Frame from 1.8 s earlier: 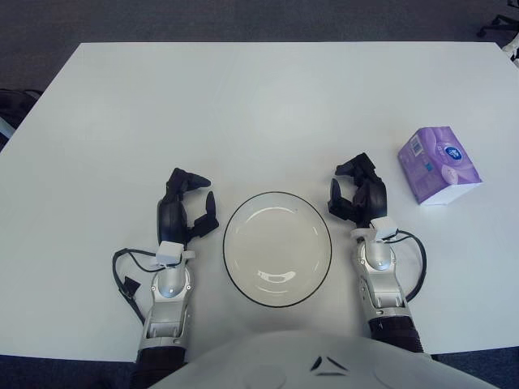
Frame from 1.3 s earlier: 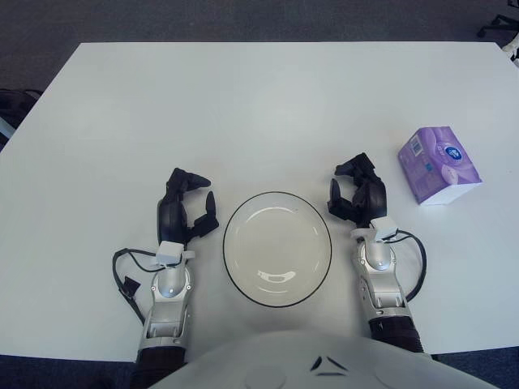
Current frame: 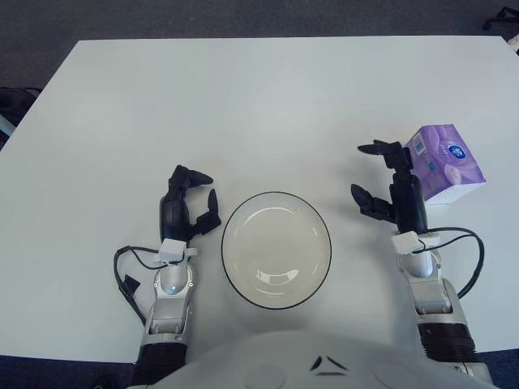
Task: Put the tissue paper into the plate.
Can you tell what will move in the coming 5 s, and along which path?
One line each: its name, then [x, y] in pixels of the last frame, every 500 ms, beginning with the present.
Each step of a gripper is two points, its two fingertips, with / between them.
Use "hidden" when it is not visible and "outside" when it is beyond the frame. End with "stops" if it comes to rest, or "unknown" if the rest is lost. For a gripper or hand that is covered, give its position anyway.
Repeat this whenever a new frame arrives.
right gripper: [352, 185]/[358, 148] [364, 149]/[405, 83] [373, 124]/[441, 36] [377, 126]/[447, 40] [379, 126]/[448, 41] [381, 126]/[450, 41] [406, 135]/[457, 57] [440, 154]/[482, 78] [460, 167]/[496, 92] [453, 169]/[484, 93] [443, 167]/[469, 90]

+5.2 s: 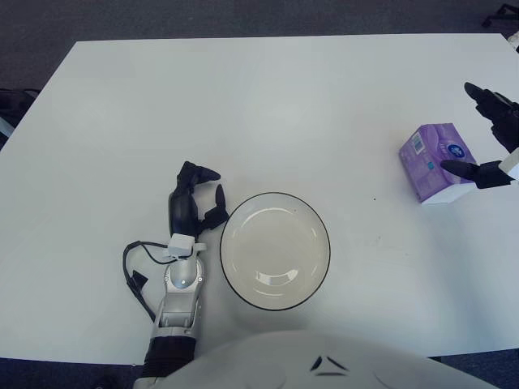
purple tissue pack: [439, 163] [439, 163] [438, 160] [433, 158] [432, 158] [429, 159] [426, 160] [431, 160] [440, 163] [445, 165] [440, 164]
left gripper: [220, 184]/[221, 177] [219, 185]/[220, 177] [215, 186]/[216, 179] [212, 190]/[212, 183] [209, 193]/[210, 185] [208, 194]/[208, 187] [206, 195]/[207, 187] [204, 195]/[204, 187] [201, 196]/[201, 189] [198, 198]/[198, 191] [197, 199]/[196, 192]
right gripper: [440, 163]/[465, 83] [426, 167]/[440, 87] [423, 169]/[432, 107] [414, 167]/[427, 111] [409, 166]/[423, 113] [404, 166]/[417, 116] [399, 164]/[411, 120] [406, 164]/[415, 124] [416, 168]/[421, 131] [422, 172]/[423, 135] [419, 174]/[417, 134]

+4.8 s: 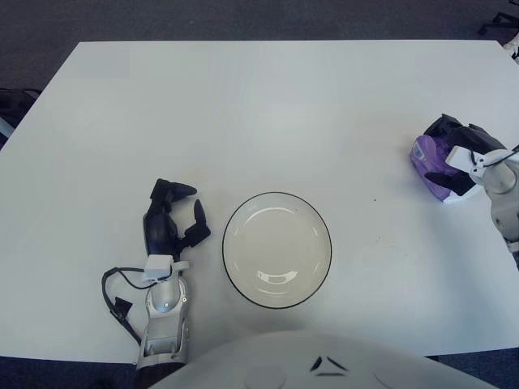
purple tissue pack: [444, 165] [432, 161] [423, 155] [427, 154] [429, 153] [429, 153] [429, 153] [429, 153] [430, 154] [434, 157] [437, 159]
right gripper: [425, 174]/[423, 135] [410, 174]/[409, 131] [405, 165]/[402, 124] [405, 149]/[405, 121] [401, 136]/[403, 117] [387, 133]/[390, 114] [384, 136]/[387, 105] [396, 140]/[402, 85] [396, 152]/[410, 92] [400, 164]/[410, 106] [402, 169]/[411, 112]

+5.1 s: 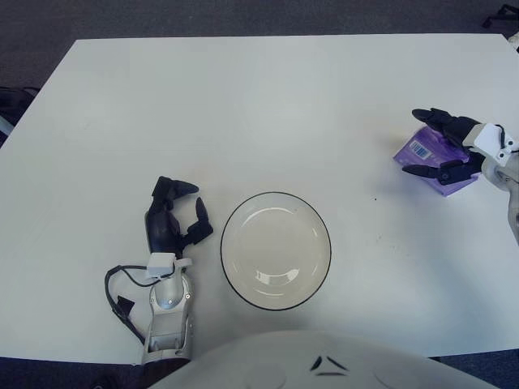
purple tissue pack: [437, 159] [446, 158] [456, 156] [455, 159] [455, 159] [455, 159] [453, 159] [448, 160] [445, 159] stops
right gripper: [402, 169]/[412, 112] [407, 165]/[424, 109] [417, 156]/[441, 100] [430, 139]/[462, 76] [431, 136]/[468, 73] [426, 152]/[459, 100] [418, 163]/[445, 111] [413, 170]/[440, 118] [411, 166]/[443, 118] [410, 162]/[446, 118] [412, 158]/[447, 120]

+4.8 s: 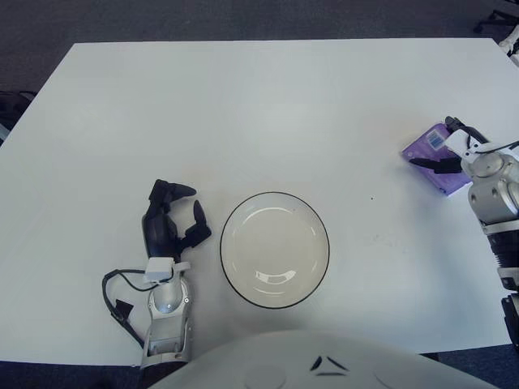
purple tissue pack: [443, 158] [445, 158] [445, 157] [444, 157] [433, 157] [420, 154] [406, 151] [389, 148] [362, 145] [328, 159] [304, 180]
right gripper: [409, 160]/[446, 118] [416, 154]/[449, 123] [423, 151]/[449, 126] [426, 151]/[447, 126] [419, 157]/[434, 126] [408, 157]/[420, 123] [396, 155]/[407, 121] [382, 155]/[391, 118] [359, 159]/[362, 116] [329, 183]/[324, 134] [317, 209]/[295, 159]

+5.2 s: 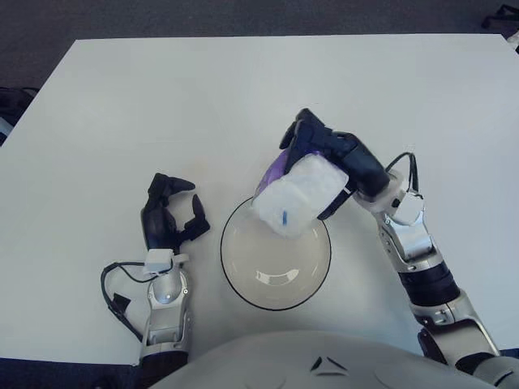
purple tissue pack: [298, 190] [291, 217] [290, 233] [285, 236] [285, 228] [289, 228] [293, 230] [295, 231] [291, 231] [296, 233] [296, 233]
right gripper: [319, 218]/[286, 171] [315, 239]/[276, 203] [315, 250]/[273, 222] [308, 247]/[256, 208] [310, 233]/[241, 175] [317, 215]/[256, 140] [325, 197]/[278, 106] [346, 186]/[316, 79] [399, 195]/[396, 93] [382, 183]/[372, 138] [367, 184]/[369, 156]

